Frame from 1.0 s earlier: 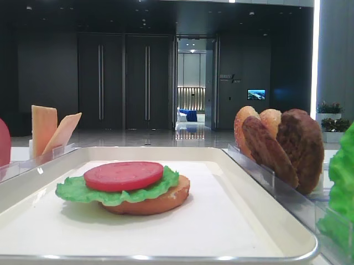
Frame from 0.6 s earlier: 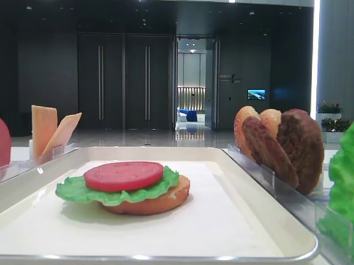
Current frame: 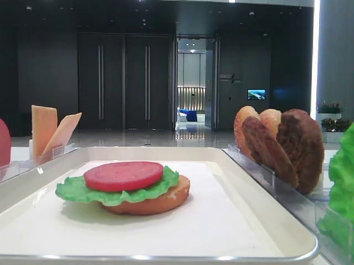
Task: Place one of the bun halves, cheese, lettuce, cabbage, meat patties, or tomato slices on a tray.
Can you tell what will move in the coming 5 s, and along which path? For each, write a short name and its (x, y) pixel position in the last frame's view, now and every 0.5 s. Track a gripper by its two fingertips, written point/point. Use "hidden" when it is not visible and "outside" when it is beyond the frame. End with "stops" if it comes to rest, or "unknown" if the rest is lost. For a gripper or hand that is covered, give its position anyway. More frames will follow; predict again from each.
brown meat patty: (270, 153) (270, 153) (270, 153) (270, 153) (270, 153) (270, 153) (271, 153) (272, 152) (245, 110) (180, 94) (109, 79)
robot's right gripper: outside outside outside outside (227, 49)/(265, 52) (219, 110)/(258, 108) (225, 132)/(259, 128) (245, 131)/(255, 129) (228, 88)/(236, 87) (174, 68)/(183, 71) (117, 56)/(126, 63)

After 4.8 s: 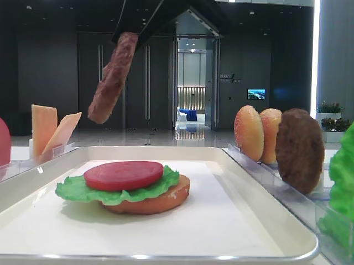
brown meat patty: (113, 78) (103, 82) (108, 107) (114, 133) (98, 119) (109, 138) (111, 143) (123, 155) (132, 164) stops
robot's right gripper: (115, 48)/(124, 55) (111, 52)/(119, 61) (112, 72)/(120, 79) (121, 97)/(129, 104) (111, 88)/(118, 96) (120, 106)/(128, 113) (125, 111)/(135, 119) (149, 82)/(173, 101) (219, 55)/(247, 63) outside outside

